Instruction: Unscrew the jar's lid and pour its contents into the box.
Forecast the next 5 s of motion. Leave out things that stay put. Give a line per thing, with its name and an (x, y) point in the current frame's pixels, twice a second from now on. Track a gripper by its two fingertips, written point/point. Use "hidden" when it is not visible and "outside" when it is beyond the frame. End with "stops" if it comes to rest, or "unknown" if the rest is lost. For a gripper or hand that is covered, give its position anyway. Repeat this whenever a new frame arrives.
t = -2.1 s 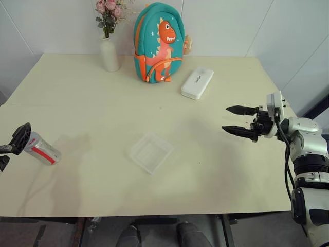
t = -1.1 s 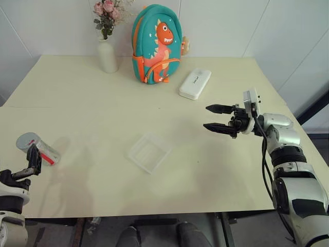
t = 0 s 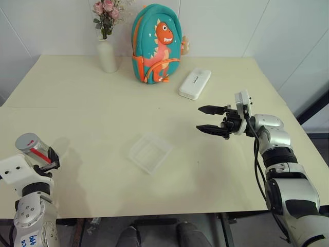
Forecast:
silver jar with red stripe: (40, 150) (39, 150) (43, 145) (68, 120) (118, 125) (144, 127) (154, 124) (154, 123) (155, 123) (159, 131) (160, 130)
gray lid with red mark: (27, 142) (27, 142) (32, 136) (61, 107) (114, 109) (144, 113) (154, 110) (155, 109) (156, 109) (161, 118) (162, 117)
left gripper: (50, 147)/(21, 155) (46, 143)/(21, 150) (48, 135)/(28, 141) (79, 113)/(58, 112) (126, 121)/(114, 112) (153, 128)/(145, 114) (161, 127)/(155, 111) (161, 126)/(155, 110) (162, 125)/(156, 111) (166, 136)/(161, 119) (167, 135)/(162, 119)
right gripper: (196, 127)/(198, 109) (194, 128)/(196, 110) (192, 128)/(194, 109) (187, 122)/(190, 103) (162, 104)/(173, 86) (144, 111)/(160, 96) (135, 113)/(152, 97) (138, 110)/(153, 95) (140, 109)/(151, 96) (147, 125)/(151, 107) (149, 125)/(151, 105)

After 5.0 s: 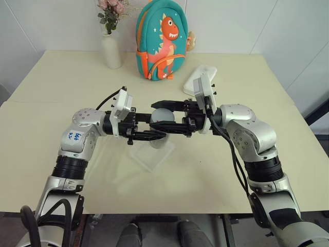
silver jar with red stripe: (160, 130) (160, 125) (158, 125) (156, 126) (156, 126) (154, 125) (151, 125) (159, 126) (158, 126) (154, 126) (152, 125)
gray lid with red mark: (162, 117) (161, 111) (159, 111) (156, 112) (156, 111) (154, 111) (150, 111) (158, 111) (157, 112) (153, 112) (151, 111)
left gripper: (167, 135)/(162, 119) (167, 130)/(161, 114) (165, 130)/(159, 114) (162, 131)/(157, 115) (162, 131)/(157, 114) (161, 130)/(155, 114) (157, 128)/(151, 114) (164, 132)/(159, 114) (164, 132)/(159, 115) (159, 130)/(154, 115) (158, 129)/(152, 115)
right gripper: (149, 125)/(151, 105) (143, 125)/(148, 98) (138, 122)/(144, 94) (134, 121)/(142, 94) (138, 122)/(147, 97) (148, 123)/(155, 98) (160, 128)/(167, 102) (138, 123)/(145, 98) (135, 120)/(143, 95) (145, 119)/(154, 95) (162, 116)/(172, 93)

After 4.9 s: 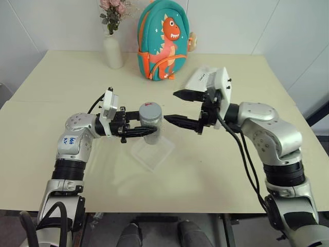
silver jar with red stripe: (152, 125) (153, 125) (157, 125) (158, 125) (158, 125) (157, 125) (156, 125) (156, 125) (157, 127) (159, 128) (159, 128)
gray lid with red mark: (151, 111) (152, 111) (157, 110) (158, 110) (157, 110) (157, 110) (156, 110) (155, 111) (157, 112) stops
left gripper: (157, 129)/(152, 115) (159, 128)/(153, 114) (163, 130)/(158, 114) (164, 130)/(159, 114) (164, 130)/(159, 114) (163, 130)/(158, 114) (163, 130)/(157, 114) (162, 130)/(157, 114) (163, 131)/(158, 116) (164, 132)/(160, 117) (165, 132)/(160, 117)
right gripper: (163, 117)/(173, 94) (158, 114)/(168, 89) (139, 117)/(149, 93) (135, 116)/(145, 92) (138, 116)/(147, 93) (145, 121)/(154, 96) (153, 125)/(161, 100) (160, 131)/(167, 106) (156, 120)/(164, 96) (148, 120)/(156, 95) (143, 121)/(152, 96)

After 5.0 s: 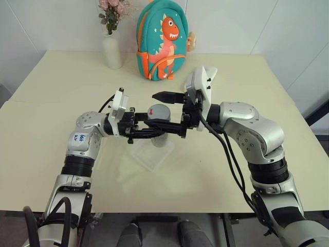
silver jar with red stripe: (159, 128) (159, 128) (160, 128) (160, 128) (160, 128) (154, 124) (145, 118) (136, 111) (136, 105) (145, 103) (157, 119)
gray lid with red mark: (159, 113) (159, 113) (159, 114) (159, 114) (159, 114) (172, 120) (194, 130) (215, 139) (220, 143) (223, 144) (223, 144)
clear plastic box: (152, 151) (152, 151) (152, 151) (152, 151) (152, 151) (152, 151) (152, 151) (152, 151) (154, 150) (158, 150) (158, 149)
left gripper: (165, 132)/(160, 117) (165, 132)/(160, 117) (165, 133)/(161, 117) (166, 133)/(161, 118) (166, 133)/(161, 118) (160, 129)/(155, 114) (152, 123)/(146, 109) (143, 117)/(136, 103) (143, 112)/(136, 97) (151, 110)/(147, 97) (166, 119)/(159, 126)
right gripper: (143, 121)/(152, 96) (144, 123)/(152, 98) (146, 123)/(153, 98) (149, 122)/(157, 97) (150, 121)/(155, 102) (163, 125)/(168, 110) (184, 132)/(192, 121) (205, 138)/(216, 133) (210, 146)/(225, 136) (221, 157)/(231, 138) (222, 152)/(232, 134)

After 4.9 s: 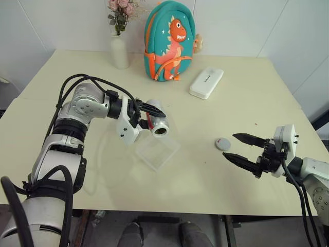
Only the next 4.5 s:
silver jar with red stripe: (157, 118) (159, 126) (164, 122) (168, 116) (167, 112) (154, 99) (123, 78) (111, 108) (111, 118) (108, 121)
clear plastic box: (158, 150) (160, 144) (160, 144) (160, 144) (160, 145) (159, 144) (158, 145) (155, 145) stops
small brown pellet: hidden hidden hidden hidden (158, 149) (149, 151) (150, 151) (147, 151) (146, 152) (144, 152)
left gripper: (166, 116)/(159, 126) (166, 130)/(162, 129) (169, 130)/(166, 124) (174, 126)/(169, 117) (173, 122)/(168, 113) (163, 105)/(158, 105) (124, 68)/(127, 86) (117, 103)/(104, 106) (119, 114)/(102, 111) (119, 122)/(99, 113)
right gripper: (223, 153)/(232, 135) (218, 148)/(228, 130) (216, 145)/(226, 127) (215, 144)/(225, 126) (212, 144)/(222, 126) stops

